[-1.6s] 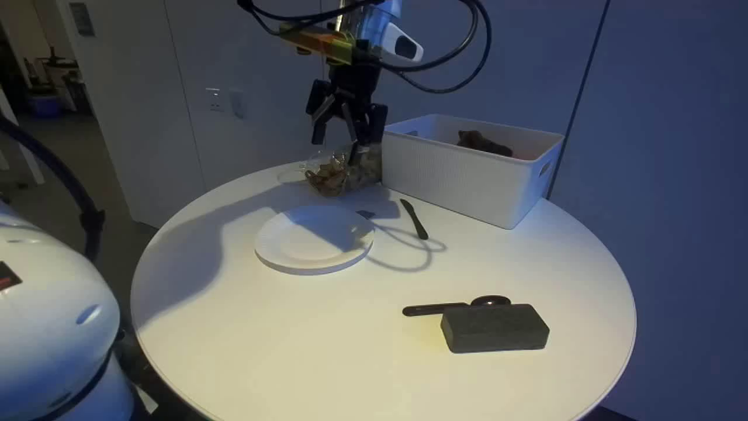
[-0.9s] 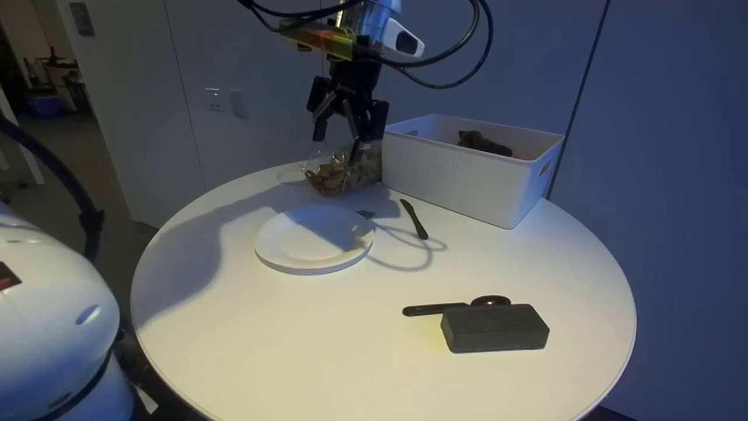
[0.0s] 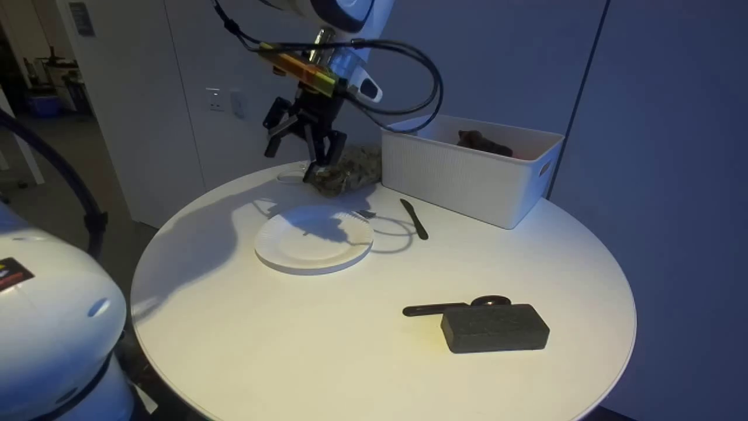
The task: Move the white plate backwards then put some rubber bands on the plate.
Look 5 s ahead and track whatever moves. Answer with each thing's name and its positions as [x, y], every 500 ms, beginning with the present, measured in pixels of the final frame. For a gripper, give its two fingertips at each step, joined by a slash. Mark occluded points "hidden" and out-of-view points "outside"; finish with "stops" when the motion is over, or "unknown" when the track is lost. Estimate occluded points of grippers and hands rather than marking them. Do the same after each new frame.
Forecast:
white paper plate: [314, 237] [315, 234] [316, 230] [317, 227] stops
gripper: [307, 182]/[271, 159] [311, 214]/[279, 197] [318, 205]/[289, 191] [325, 197]/[295, 187] [321, 195]/[292, 185] [329, 190]/[300, 181] [316, 181]/[286, 174] [337, 174]/[307, 167] [316, 178]/[285, 174] [340, 174]/[309, 171] [344, 176]/[313, 173]

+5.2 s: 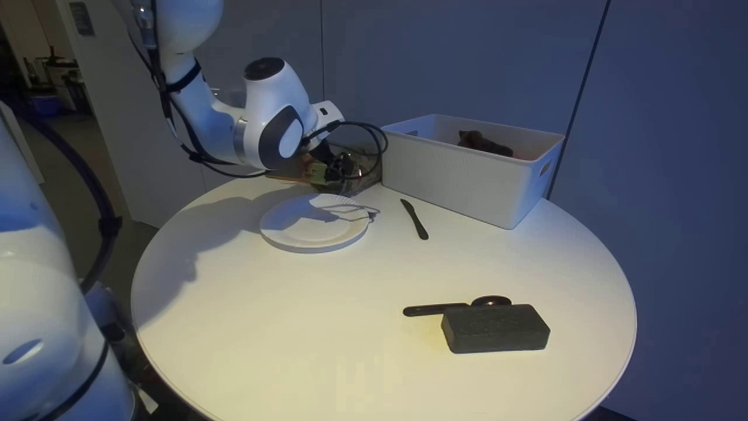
clump of tan rubber bands: [328, 179] hidden hidden hidden hidden [312, 181] [313, 183] [313, 185] [314, 204] [314, 221] [315, 222]
gripper: [343, 179]/[312, 176] [350, 177]/[319, 174] [345, 188]/[322, 185] [330, 185]/[323, 184] [325, 184]/[320, 184] [311, 181]/[306, 180] [312, 174]/[307, 174] [320, 186]/[315, 185] [319, 216]/[307, 213] [329, 217]/[297, 209] [333, 203]/[297, 195]

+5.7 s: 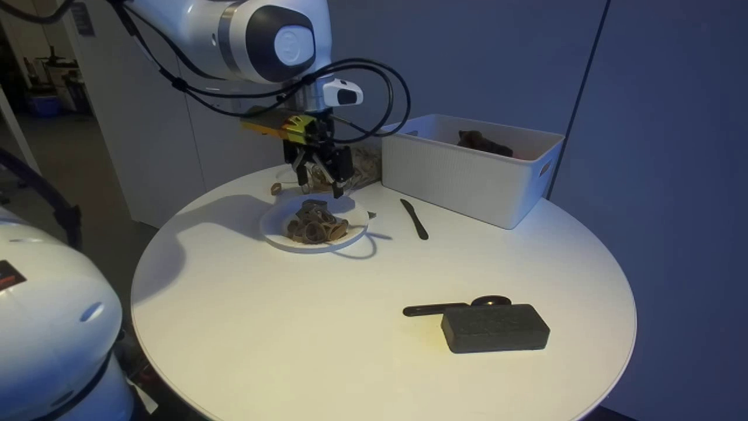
black plastic spoon: [458, 306] [458, 306] [458, 306] [458, 306] [458, 306] [458, 306] [458, 304] [461, 288] [463, 281] [474, 281] [488, 283]
gripper: [338, 195]/[304, 185] [324, 187]/[300, 173] [322, 186]/[298, 172] [343, 195]/[323, 179] [390, 230]/[379, 205] [430, 277]/[426, 243] [451, 307]/[450, 274] [467, 315]/[467, 287] [454, 298]/[454, 289] [461, 295]/[460, 292] [493, 291]/[491, 289]

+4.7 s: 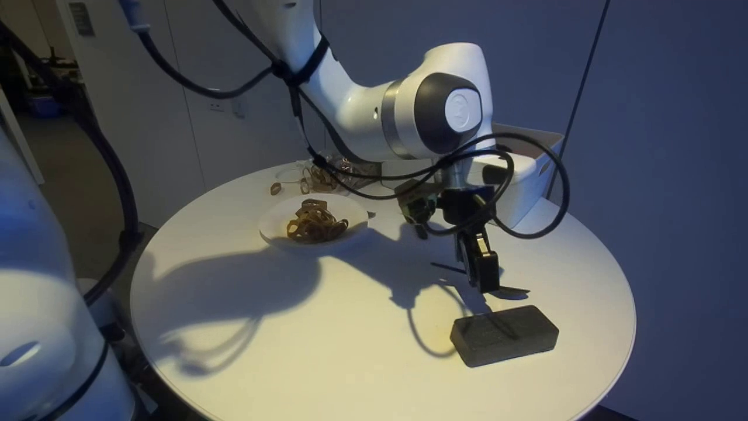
black plastic spoon: [480, 281] [495, 285] [509, 289] [511, 290] [511, 290] [511, 290] [511, 290] [512, 284] [513, 277] [514, 271] [500, 258]
gripper: [478, 294]/[477, 292] [496, 286]/[493, 285] [463, 269]/[460, 269] [423, 263]/[411, 260] [448, 248]/[422, 233] [455, 251]/[435, 225] [477, 283]/[471, 253] [479, 294]/[487, 268] [481, 277]/[484, 269] [480, 273]/[482, 266] [469, 272]/[467, 266]

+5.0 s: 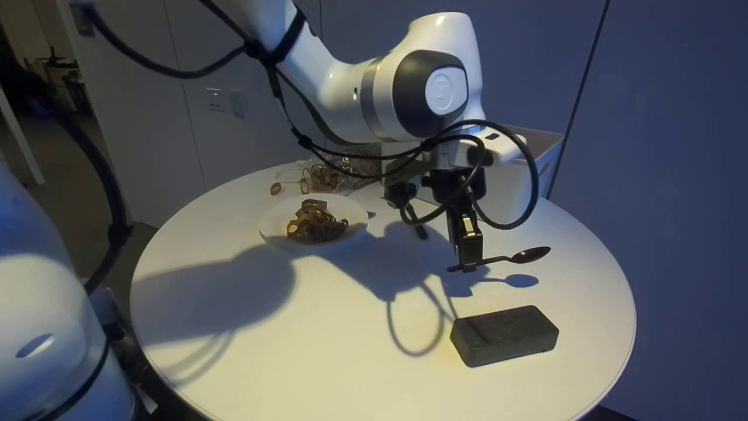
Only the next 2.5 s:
black plastic spoon: [500, 258] [460, 254] [400, 232] [369, 232] [363, 246] [363, 246]
gripper: [469, 272]/[467, 266] [437, 276]/[431, 269] [386, 245]/[378, 242] [359, 247]/[350, 245] [369, 254]/[341, 246] [389, 237]/[345, 223]

